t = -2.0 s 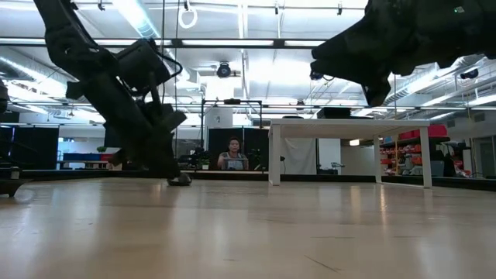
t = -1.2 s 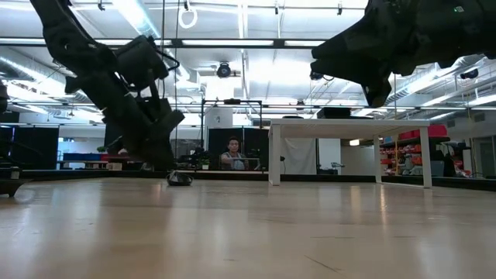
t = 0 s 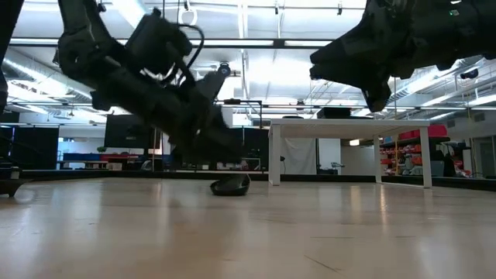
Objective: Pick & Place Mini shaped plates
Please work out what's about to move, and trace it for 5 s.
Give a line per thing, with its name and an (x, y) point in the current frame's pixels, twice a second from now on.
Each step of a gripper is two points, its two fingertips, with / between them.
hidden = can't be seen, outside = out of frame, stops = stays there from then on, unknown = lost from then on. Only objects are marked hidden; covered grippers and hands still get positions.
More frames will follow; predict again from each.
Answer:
small black teardrop dish: (230, 185) (230, 185) (230, 185) (235, 185) (244, 173) (252, 141) (281, 73) (291, 106) (291, 115) stops
robot's left gripper: (240, 162)/(246, 155) (205, 172)/(207, 170) (190, 177)/(192, 176) (191, 175)/(193, 174) stops
robot's right gripper: (311, 60)/(310, 72) (288, 103)/(295, 115) (241, 168)/(254, 174) (238, 178)/(246, 182) (238, 186)/(243, 188) (246, 146)/(246, 146) (277, 69)/(277, 69) (292, 105)/(293, 106) (291, 113)/(292, 114) (280, 102)/(288, 105) (253, 63)/(255, 66)

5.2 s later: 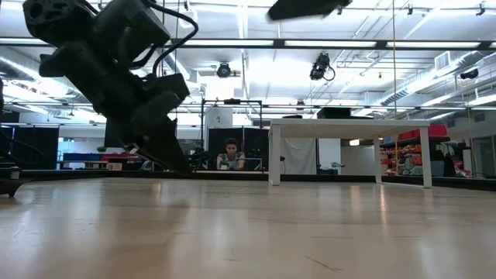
black square footed plate: (4, 187) (4, 187) (4, 187) (19, 190) (108, 192) (108, 192) (132, 191) (151, 191) stops
robot's left gripper: (188, 174)/(190, 173) (144, 107)/(141, 104) outside outside (96, 161)/(94, 157) (63, 173)/(26, 167) (102, 189)/(75, 196) (149, 169)/(141, 173) (63, 150)/(55, 151) (30, 146)/(20, 149) (48, 138)/(41, 141)
robot's right gripper: (263, 26)/(264, 27) outside outside outside outside (341, 14)/(341, 15) (341, 14)/(341, 14) (281, 40)/(281, 42) (176, 141)/(185, 149) (172, 177)/(180, 182) (176, 188)/(177, 190)

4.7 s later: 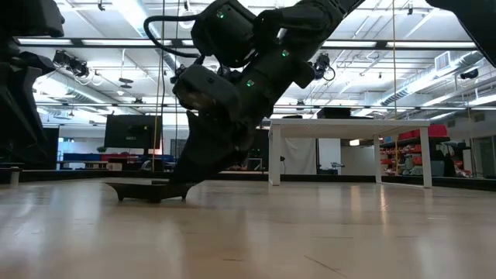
black square footed plate: (151, 191) (147, 190) (233, 98) (290, 52) (308, 74) (325, 96) (335, 109) stops
robot's left gripper: (37, 143)/(28, 146) (51, 137)/(43, 139) (53, 135)/(46, 138) (81, 117)/(77, 118) (88, 113)/(84, 114) (88, 113)/(84, 114) (88, 111)/(85, 112) outside outside outside (38, 149)/(37, 149)
robot's right gripper: (173, 181)/(178, 185) (176, 187)/(176, 187) (215, 61)/(215, 62) (328, 67)/(329, 67) (342, 97)/(342, 97) (339, 99)/(344, 105) (331, 44)/(334, 56) outside (318, 3)/(316, 16) outside/(316, 13) (328, 4)/(325, 17)

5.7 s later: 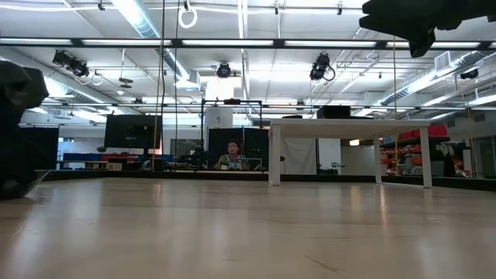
black leaf-shaped dish: (12, 185) (22, 186) (33, 186) (33, 186) (33, 186) (33, 186) (33, 186) (33, 186) (48, 186) (164, 108) (262, 53)
robot's left gripper: (21, 194)/(34, 185) (54, 167)/(54, 167) (47, 175)/(47, 172) (47, 176)/(47, 175) (72, 151)/(73, 151) (97, 99)/(97, 97) (56, 170)/(57, 164) (47, 185)/(46, 184) (47, 191)/(47, 190) (99, 140)/(99, 140) (273, 44)/(273, 44)
robot's right gripper: (363, 10)/(361, 23) (363, 14)/(361, 26) (363, 15)/(361, 27) (364, 22)/(362, 34) (364, 22)/(362, 35) (364, 23)/(362, 35) (364, 24)/(362, 36) (364, 25)/(362, 37) (365, 27)/(362, 39) (365, 27)/(362, 39) (364, 39)/(364, 50)

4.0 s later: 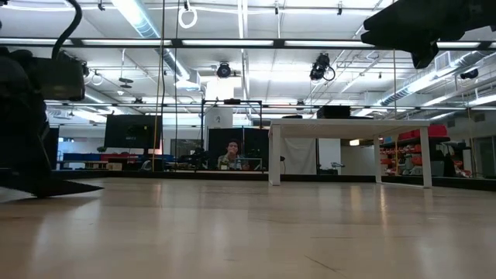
black leaf-shaped dish: (48, 186) (164, 108) (262, 53) (287, 94) (292, 115) stops
robot's left gripper: (47, 191)/(47, 190) (99, 140)/(99, 140) (273, 44)/(273, 44) (290, 96)/(291, 96) (283, 110)/(288, 108) (282, 113)/(289, 111) (287, 101)/(289, 100) (182, 71)/(182, 70) outside outside outside
robot's right gripper: (365, 27)/(362, 39) (365, 27)/(362, 39) (364, 39)/(364, 50) (393, 40)/(392, 47) (393, 42)/(392, 47) (393, 42)/(392, 47) (393, 42)/(392, 47) (394, 54)/(393, 59) (378, 59)/(378, 64) (371, 57)/(372, 62) (371, 58)/(372, 63)

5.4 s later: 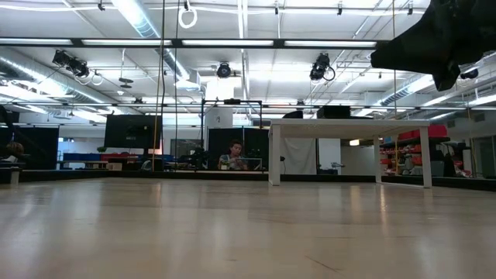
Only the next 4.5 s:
round black shallow bowl: hidden hidden hidden hidden (222, 130) (273, 159) (328, 189) (326, 189) (316, 185) (293, 172)
robot's left gripper: outside outside outside outside (165, 140)/(165, 139) (295, 163)/(296, 162) (305, 166)/(306, 164) (191, 141)/(191, 140) (120, 180)/(118, 180) (118, 170)/(116, 170)
robot's right gripper: (372, 58)/(372, 63) (372, 59)/(372, 63) (372, 59)/(372, 63) (372, 59)/(372, 63) (372, 59)/(372, 63) (374, 61)/(374, 66) (353, 138)/(355, 147) (291, 175)/(297, 178) (296, 183)/(295, 184) (278, 129)/(278, 129)

